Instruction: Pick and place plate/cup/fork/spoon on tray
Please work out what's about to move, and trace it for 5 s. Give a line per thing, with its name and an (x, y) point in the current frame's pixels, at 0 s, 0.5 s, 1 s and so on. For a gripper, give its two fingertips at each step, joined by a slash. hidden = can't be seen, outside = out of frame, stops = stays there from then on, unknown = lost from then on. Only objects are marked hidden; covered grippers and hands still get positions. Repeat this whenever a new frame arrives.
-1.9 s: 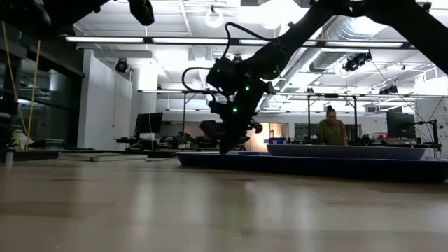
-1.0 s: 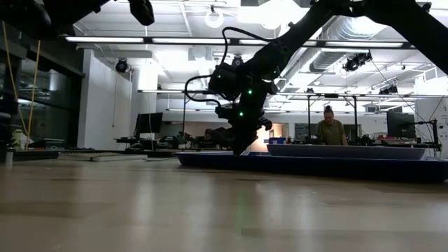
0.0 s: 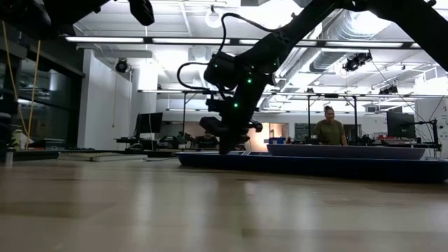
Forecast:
lavender plate: (346, 152) (348, 152) (353, 152) (356, 152) (356, 152) (356, 152) (350, 152) (340, 152) (335, 152) stops
metal fork: (237, 155) (242, 155) (250, 155) (253, 155) stops
robot's left gripper: outside outside outside outside outside outside outside outside outside (175, 69)/(182, 65) (173, 130)/(181, 130)
robot's right gripper: (221, 156)/(221, 156) (229, 161)/(229, 161) (234, 161)/(234, 161) (241, 153)/(241, 153) (275, 116)/(275, 116) (305, 139)/(305, 139) (288, 153)/(288, 153) (269, 148)/(269, 148) (265, 128)/(265, 128) (296, 98)/(296, 98) (285, 97)/(285, 97)

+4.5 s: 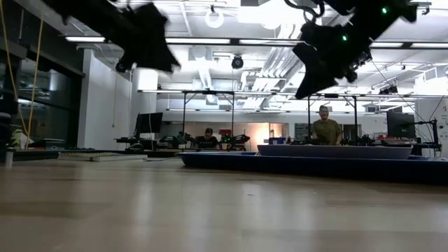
metal spoon: (167, 159) (167, 159) (167, 159) (167, 159) (167, 159) (179, 142) (210, 121) (227, 136) (226, 149) (229, 153) (232, 154)
robot's left gripper: (175, 69)/(182, 65) (173, 130)/(181, 130) (179, 145)/(188, 147) (173, 158)/(183, 160) (180, 162)/(181, 162) (185, 140)/(185, 140) (220, 117)/(220, 117) (227, 143)/(227, 143) (229, 154)/(229, 154) (231, 153)/(231, 153) (232, 151)/(234, 151)
robot's right gripper: (296, 98)/(296, 98) (285, 97)/(285, 97) (282, 95)/(282, 95) stops

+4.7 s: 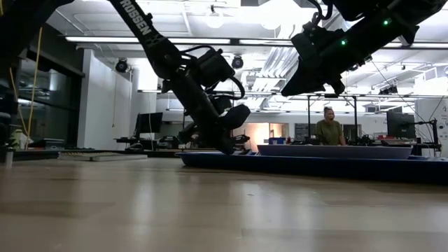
robot's left gripper: (231, 153)/(232, 153) (229, 143)/(233, 142) (205, 47)/(210, 41) (140, 20)/(136, 8) outside outside outside outside stops
robot's right gripper: (282, 94)/(282, 94) (282, 94)/(282, 94) (281, 94)/(281, 94) (279, 92)/(279, 92) (279, 91)/(279, 91) (279, 91)/(279, 91) (277, 88)/(277, 88) (261, 59)/(261, 59) (213, 100)/(213, 100) (188, 148)/(188, 148) (177, 155)/(177, 155)

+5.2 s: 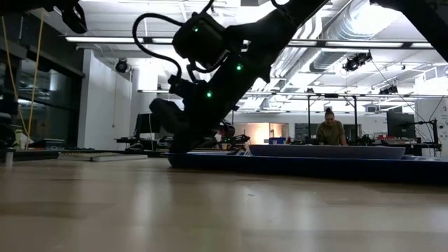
blue tray: (314, 167) (302, 169) (292, 172) (287, 175) stops
lavender plate: (327, 152) (323, 152) (342, 153) (353, 153) stops
metal fork: (243, 155) (221, 156) (214, 157) (210, 158) stops
metal spoon: (225, 155) (204, 155) hidden (188, 157) stops
robot's left gripper: outside outside outside outside outside outside outside outside (120, 3)/(120, 2) (98, 4)/outside outside
robot's right gripper: (171, 156)/(171, 156) (157, 160)/(157, 160) (157, 176)/(157, 176) (161, 159)/(161, 159) outside outside outside (83, 76)/(102, 78) (289, 53)/(289, 52) (307, 48)/(307, 48) (307, 52)/(307, 52)

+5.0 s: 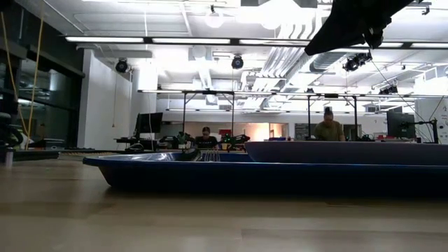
orange cup: hidden hidden hidden (156, 23) (235, 45) (235, 83) (236, 121) (237, 137) stops
robot's left gripper: outside outside outside (168, 8)/(168, 8) (224, 37)/(224, 37) (232, 96)/(232, 96) (224, 128)/(224, 128) (226, 130)/(226, 130) (224, 129)/(230, 128) (222, 85)/(230, 82) (207, 4)/outside
robot's right gripper: (307, 52)/(307, 52) (307, 52)/(307, 52) (306, 52)/(306, 52) (306, 51)/(306, 51) (317, 67)/(318, 68) (329, 88)/(330, 88) (329, 90)/(330, 90) (328, 89)/(328, 89) (327, 89)/(328, 89) (323, 87)/(323, 88) (271, 65)/(277, 69)

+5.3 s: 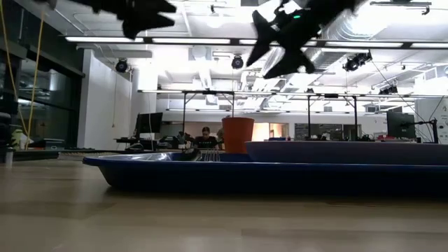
lavender plate: (355, 153) (355, 153) (355, 153) (355, 153) (355, 153) (355, 153) (338, 154) stops
orange cup: (238, 137) (238, 137) (238, 137) (284, 101) (322, 81) (376, 129) (349, 127) (358, 135) stops
robot's left gripper: (176, 21)/(179, 11) (164, 22)/(164, 9) (164, 15)/(163, 1) stops
robot's right gripper: (247, 66)/(263, 78) (242, 117)/(260, 115) (245, 130)/(259, 128) (273, 118)/(274, 118) (329, 56)/(329, 56) (382, 107)/(382, 107) (357, 109)/(357, 109) (372, 122)/(372, 122) (365, 119)/(366, 118) (355, 106)/(369, 106) (305, 50)/(312, 57)

